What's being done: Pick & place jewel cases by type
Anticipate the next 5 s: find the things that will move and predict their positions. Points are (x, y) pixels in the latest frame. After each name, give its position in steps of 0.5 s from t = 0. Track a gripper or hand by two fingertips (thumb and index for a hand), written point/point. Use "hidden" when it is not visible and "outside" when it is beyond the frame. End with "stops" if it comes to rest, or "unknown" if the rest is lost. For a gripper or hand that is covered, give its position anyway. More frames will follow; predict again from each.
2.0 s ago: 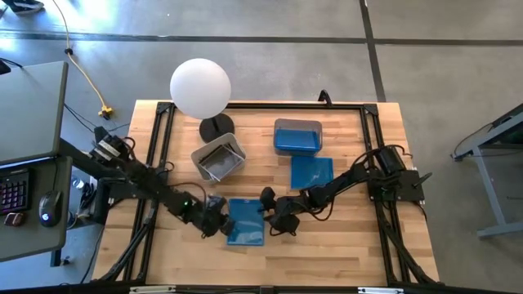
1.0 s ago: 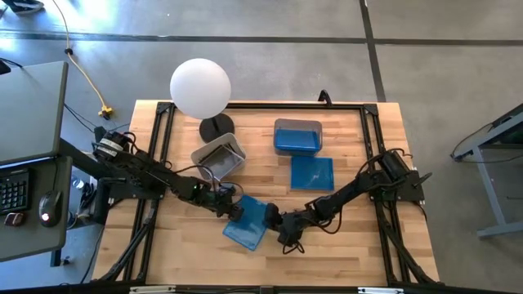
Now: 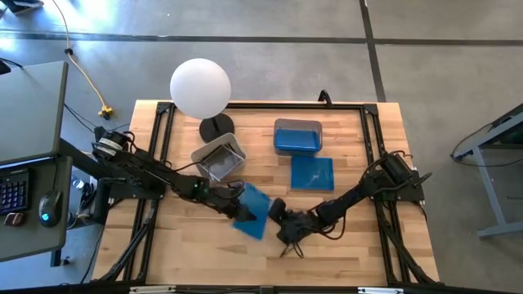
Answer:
blue jewel case: (251, 212) (256, 214) (253, 219) (256, 221) (270, 202) (293, 161) (301, 128) (297, 130) (289, 134) stops
gray bin with blue cases: (297, 137) (297, 137) (297, 137) (297, 137) (297, 137) (297, 137) (294, 138) (289, 137) (287, 134) stops
robot's left gripper: (252, 217)/(256, 220) (256, 216)/(259, 220) (252, 213)/(255, 217) (253, 214)/(254, 215) (266, 201)/(266, 201) (290, 157)/(291, 158) (293, 124)/(293, 125) (297, 124)/(297, 126) (297, 131)/(298, 139) (293, 136)/(295, 146) (245, 127)/(249, 137)
robot's right gripper: (268, 216)/(267, 215) (270, 212)/(270, 212) (270, 213)/(270, 212) (279, 199)/(279, 199) (304, 191)/(304, 191) (317, 185)/(317, 185) (318, 181)/(318, 181) (318, 183)/(318, 183) (319, 183)/(319, 183) (320, 189)/(320, 189) (311, 183)/(311, 183)

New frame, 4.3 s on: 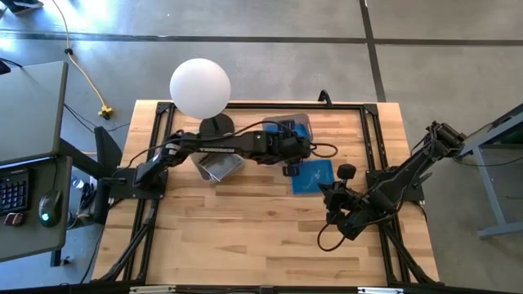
blue jewel case: (312, 176) (311, 177) (310, 178) (308, 180) (288, 205) (279, 227) (280, 227) (280, 228) (282, 226) (283, 223) (284, 221)
robot's left gripper: (299, 138)/(300, 147) (253, 123)/(257, 133) (241, 127)/(244, 137) (223, 124)/(227, 134) (254, 169)/(256, 178) (258, 191)/(260, 198) (257, 208)/(259, 215) (262, 212)/(265, 218) (258, 228)/(261, 233) (272, 222)/(274, 229) (274, 194)/(276, 201)
robot's right gripper: (319, 184)/(319, 184) (314, 190)/(314, 190) (308, 182)/(308, 182) (305, 189)/(305, 189) (286, 218)/(286, 218) (280, 233)/(280, 233) (305, 237)/(305, 237) (303, 237)/(303, 237) (306, 201)/(306, 201) (307, 217)/(307, 217) (296, 255)/(296, 255)

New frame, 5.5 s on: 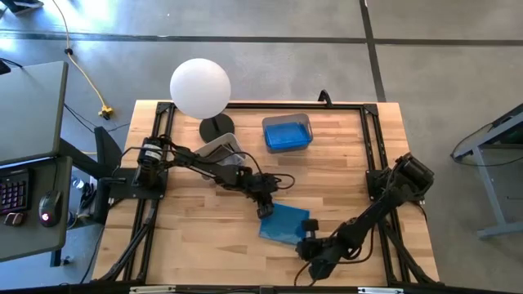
blue jewel case: (284, 223) (289, 221) (289, 219) (289, 217) (289, 215) (293, 210) (297, 217) (301, 228) (291, 186) (287, 134) (289, 136)
robot's left gripper: (272, 200)/(273, 207) (267, 216)/(269, 223) (270, 211)/(274, 217) (273, 203)/(277, 208) (274, 206)/(278, 211) (275, 218)/(278, 222) (279, 216)/(281, 220) (286, 200)/(286, 205) (270, 166)/(271, 176) (241, 152)/(245, 161) (231, 143)/(236, 152)
robot's right gripper: (297, 251)/(297, 251) (307, 230)/(307, 230) (308, 233)/(307, 229) (308, 239)/(307, 230) (299, 227)/(297, 221) (296, 214)/(294, 209) (297, 219)/(297, 219) (302, 232)/(302, 231) (293, 188)/(293, 187) (291, 137)/(291, 135) (292, 136)/(292, 132)

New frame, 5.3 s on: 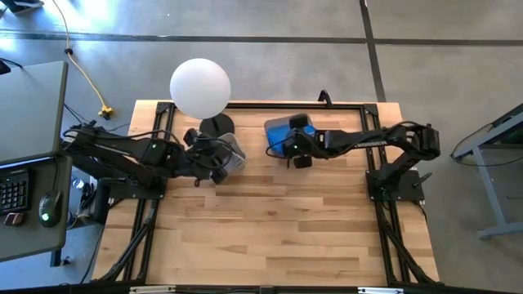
robot's left gripper: (223, 144)/(229, 151) (204, 148)/(209, 156) (190, 161)/(193, 170) (197, 189)/(194, 199) (202, 171)/(202, 180) (205, 174)/(204, 183) stops
robot's right gripper: (289, 142)/(288, 133) (286, 152)/(285, 142) (313, 171)/(315, 162) (338, 177)/(336, 168) (339, 183)/(337, 175) (334, 188)/(332, 180) stops

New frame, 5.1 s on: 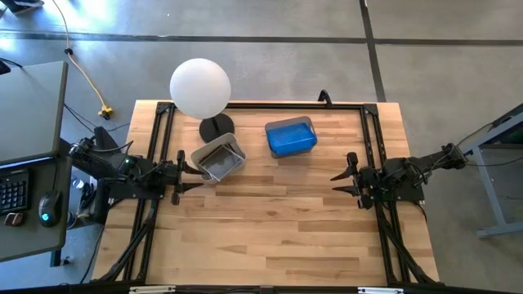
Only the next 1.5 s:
human hand: outside (6, 254)/(16, 243) (34, 198)/(49, 204) (43, 196)/(61, 200)

